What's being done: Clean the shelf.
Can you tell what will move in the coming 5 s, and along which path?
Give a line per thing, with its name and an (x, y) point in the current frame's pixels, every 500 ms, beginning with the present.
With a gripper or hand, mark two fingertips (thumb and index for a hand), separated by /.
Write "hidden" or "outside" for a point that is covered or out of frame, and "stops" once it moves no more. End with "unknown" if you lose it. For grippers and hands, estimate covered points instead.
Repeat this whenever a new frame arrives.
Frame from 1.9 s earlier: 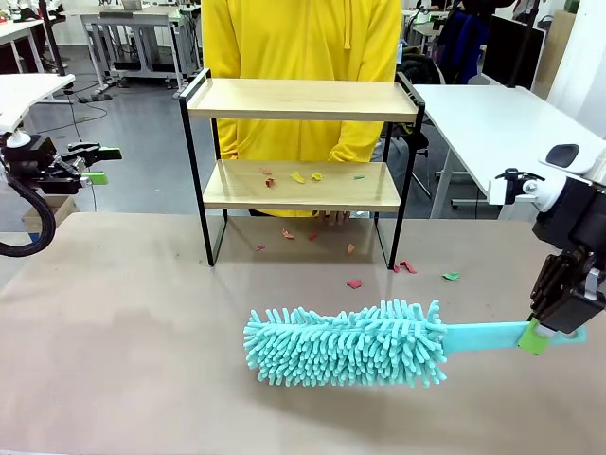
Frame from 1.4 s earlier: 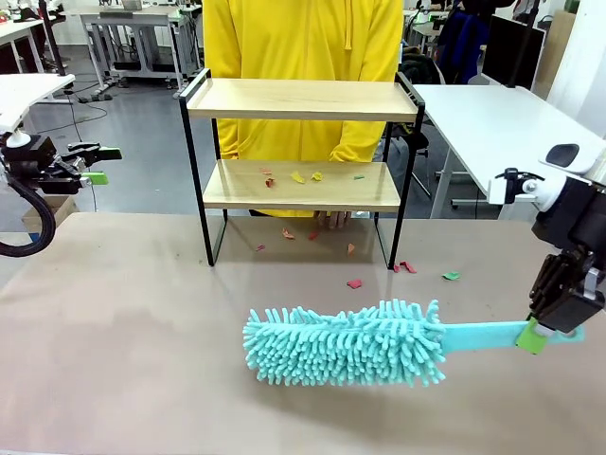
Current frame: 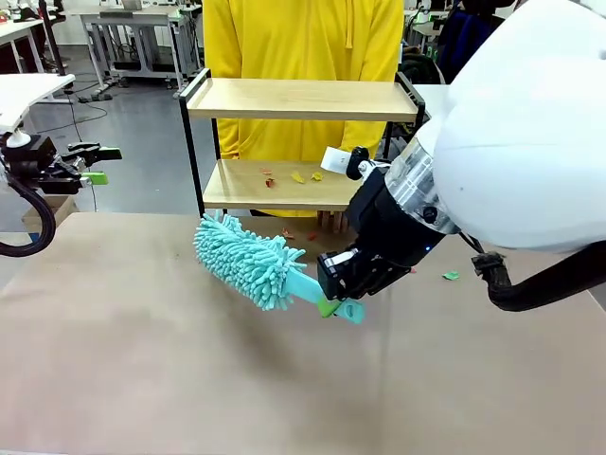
turquoise microfiber duster: (270, 268) (269, 278) (247, 263) (245, 247) (249, 248) (255, 254) (273, 259) (337, 261) (388, 262) (389, 259) (395, 263)
robot's right gripper: (330, 312)/(322, 313) (313, 317)/(305, 317) (272, 304)/(265, 304) (257, 285)/(249, 284) (238, 299)/(231, 298) (236, 303)/(229, 303) (286, 312)/(279, 310) (365, 317)/(358, 315) (407, 321)/(400, 319) (404, 320)/(397, 319) (409, 288)/(402, 288)

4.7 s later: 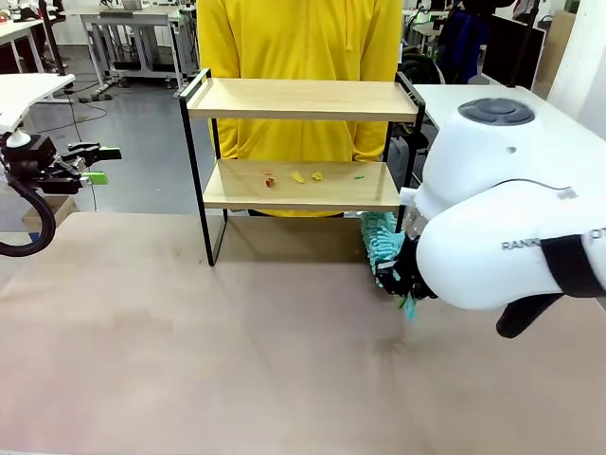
turquoise microfiber duster: (389, 258) (398, 266) (407, 275) (420, 281) (447, 278) stops
human hand: outside outside outside outside outside outside outside outside (296, 154)/(306, 157) (282, 165)/(294, 167) (283, 159)/(294, 165)
robot's right gripper: (407, 307)/(400, 306) (402, 287)/(395, 287) (435, 299)/(430, 302) (566, 293)/(565, 298) outside stops

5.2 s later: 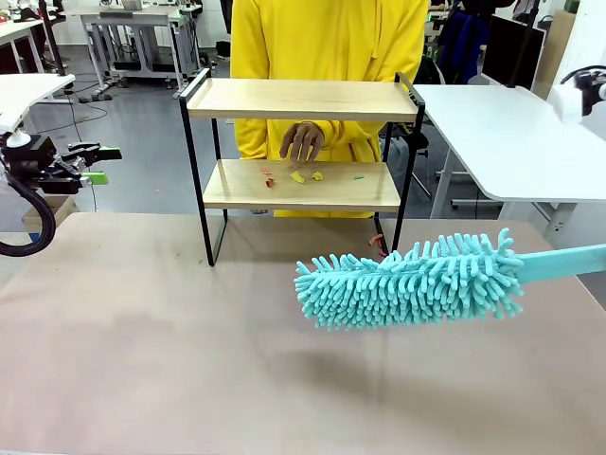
turquoise microfiber duster: (450, 278) (450, 278) (450, 278) (446, 278) (362, 222) (314, 194) (308, 193) (256, 175) (235, 166) (231, 172) (231, 179)
human hand: (282, 157)/(293, 165) (283, 161)/(294, 168) (283, 170)/(294, 172) (282, 170)/(293, 172) (281, 165)/(292, 169) (283, 160)/(293, 165) (308, 134)/(315, 140) outside outside outside outside
robot's right gripper: outside outside outside outside (488, 242)/(484, 247) (390, 237)/(382, 240) (397, 241)/(388, 244) (296, 225)/(287, 226) (238, 212)/(229, 210) (227, 215)/(219, 214) (227, 225)/(219, 224)

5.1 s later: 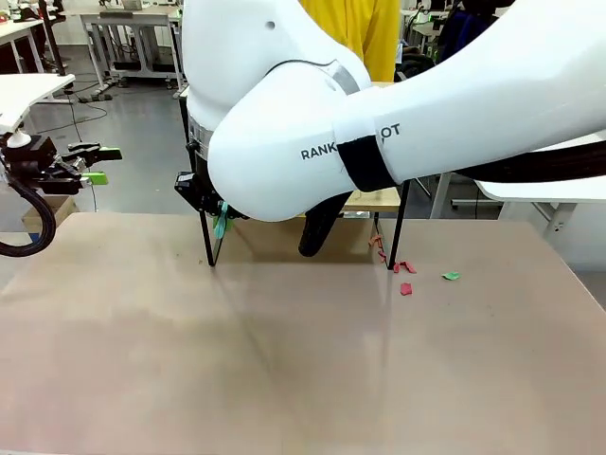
turquoise microfiber duster: (231, 180) (233, 179) (298, 165) (388, 167) (390, 169) (353, 172) (349, 209) (399, 269) (439, 304) (446, 312) (445, 313)
red paper scrap: hidden hidden hidden (412, 214) (408, 255) (408, 255) (408, 255) hidden (408, 255) stops
long yellow paper scrap: hidden hidden hidden (417, 226) (431, 246) (431, 246) (431, 246) hidden (431, 246) stops
small green paper scrap: hidden hidden (359, 177) hidden (406, 237) (406, 237) (406, 237) hidden (406, 237) stops
robot's right gripper: (226, 227)/(218, 225) (230, 225)/(222, 224) (296, 212)/(289, 210) (402, 214)/(394, 213) (406, 214)/(398, 213) (378, 203)/(370, 202) (433, 233)/(427, 233) (520, 277)/(516, 280) (578, 302)/(576, 306) stops

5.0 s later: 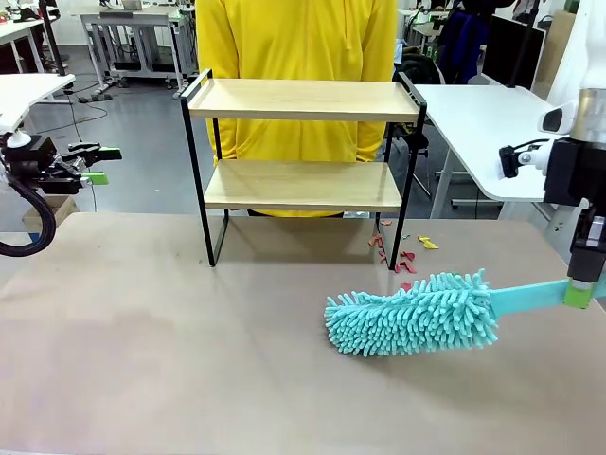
turquoise microfiber duster: (445, 313) (435, 300) (408, 267) (382, 235) (377, 231) stops
robot's left gripper: (108, 179)/(121, 155) (106, 174)/(119, 149) (121, 173)/(132, 148) (131, 212)/(142, 188) (136, 214)/(147, 191) (182, 228)/(193, 200) (259, 253)/(264, 224) (279, 256)/(284, 228) (295, 253)/(301, 227) (306, 249)/(310, 238) (306, 245)/(309, 237)
robot's right gripper: (576, 302)/(574, 306) (567, 293)/(566, 297) (508, 241)/(509, 245) (501, 226)/(505, 229) stops

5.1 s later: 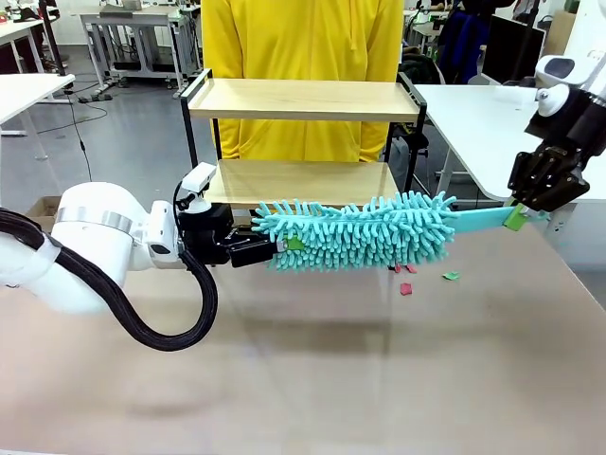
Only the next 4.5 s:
turquoise microfiber duster: (379, 230) (380, 232) (385, 235) (389, 238) (385, 231) (348, 166) (241, 43) (130, 26) (73, 56) (84, 110)
robot's left gripper: (307, 243)/(308, 237) (306, 245)/(308, 240) (306, 245)/(308, 241) (307, 246)/(308, 241) (307, 246)/(308, 241) (273, 178)/(274, 175) (168, 33)/(169, 32) (59, 30)/(56, 30) (11, 59)/(4, 59) (59, 119)/(51, 120)
robot's right gripper: (504, 225)/(507, 228) (501, 221)/(513, 232) (505, 184)/(522, 196) (581, 126)/outside (595, 131)/outside stops

